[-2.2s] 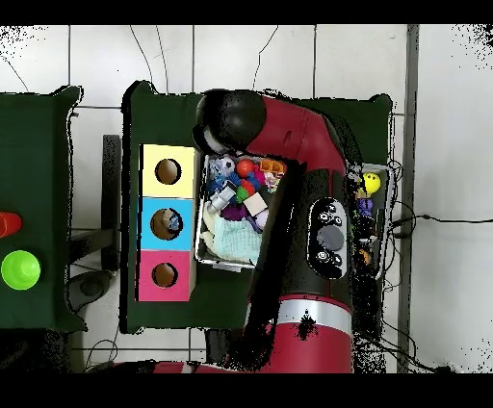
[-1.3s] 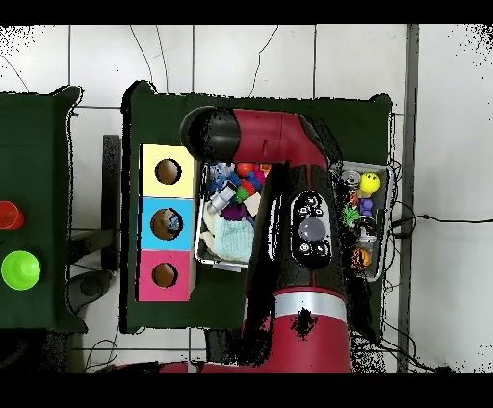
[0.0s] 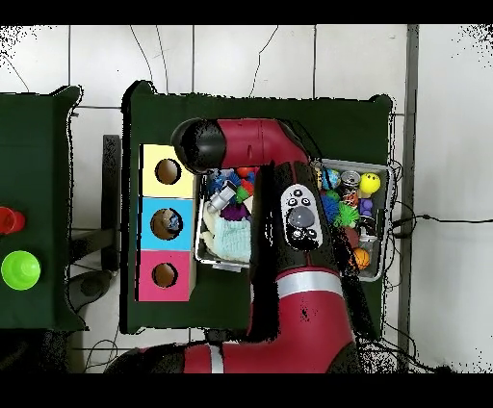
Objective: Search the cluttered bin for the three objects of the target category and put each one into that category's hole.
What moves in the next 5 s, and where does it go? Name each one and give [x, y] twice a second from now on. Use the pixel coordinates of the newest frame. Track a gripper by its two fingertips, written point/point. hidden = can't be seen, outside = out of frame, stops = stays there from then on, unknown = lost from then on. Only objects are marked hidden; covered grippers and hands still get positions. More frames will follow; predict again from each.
gripper: [211, 138]/[225, 145] [221, 144]/[235, 151] [235, 143]/[249, 149] [240, 145]/[254, 150] [230, 140]/[244, 145] [223, 126]/[237, 130] [217, 134]/[231, 137] [207, 146]/[223, 148] [207, 148]/[225, 149] [210, 155]/[227, 155] [211, 168]/[227, 168]

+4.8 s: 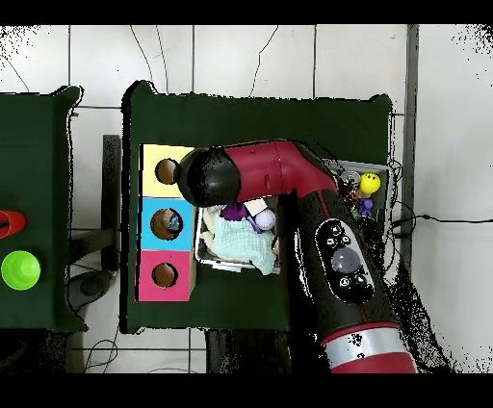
gripper: [211, 161]/[228, 162] [211, 171]/[228, 172] [213, 182]/[229, 182] [219, 186]/[234, 186] [222, 184]/[237, 185] [218, 181]/[233, 181] [213, 174]/[228, 175] [212, 174]/[227, 174] [217, 168]/[232, 168] [218, 164]/[233, 164] [218, 163]/[233, 164]

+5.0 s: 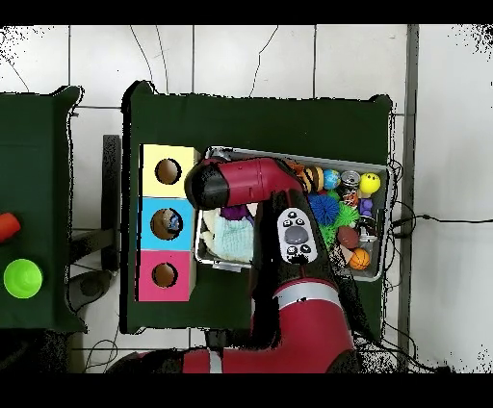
gripper: [218, 163]/[233, 164] [218, 163]/[233, 164] [223, 162]/[230, 163] [223, 162]/[230, 163] [223, 162]/[229, 163] [226, 157]/[233, 158] [235, 144]/[245, 147] [233, 137]/[250, 141] [229, 134]/[245, 138] [226, 134]/[243, 139] [241, 139]/[257, 144]

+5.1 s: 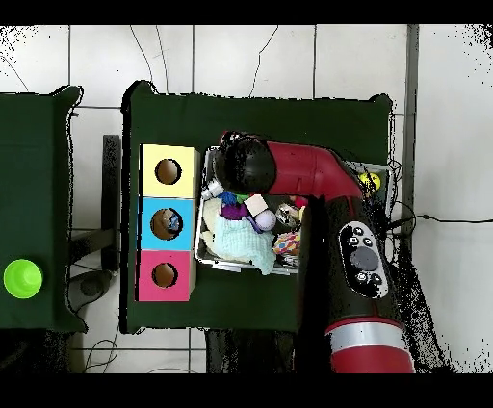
gripper: [242, 139]/[258, 144] [255, 155]/[269, 159] [253, 165]/[267, 168] [253, 165]/[267, 168] [261, 165]/[261, 165] [260, 165]/[260, 165] [256, 164]/[264, 166] [253, 163]/[267, 166] [244, 157]/[258, 161] [235, 146]/[249, 149] [222, 150]/[237, 149]

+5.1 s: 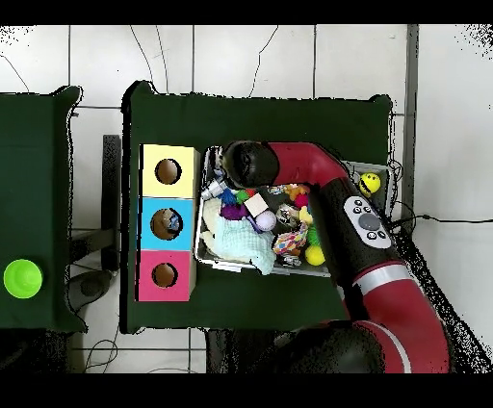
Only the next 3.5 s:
silver metal pipe fitting: [216, 187] [216, 187] [216, 187] [215, 187] [216, 182] [220, 172] stops
gripper: [218, 154]/[232, 153] [216, 159]/[231, 158] [225, 168]/[239, 166] [234, 169]/[248, 171] [244, 171]/[258, 176] [254, 169]/[266, 176] [254, 165]/[266, 173] [255, 162]/[267, 170]

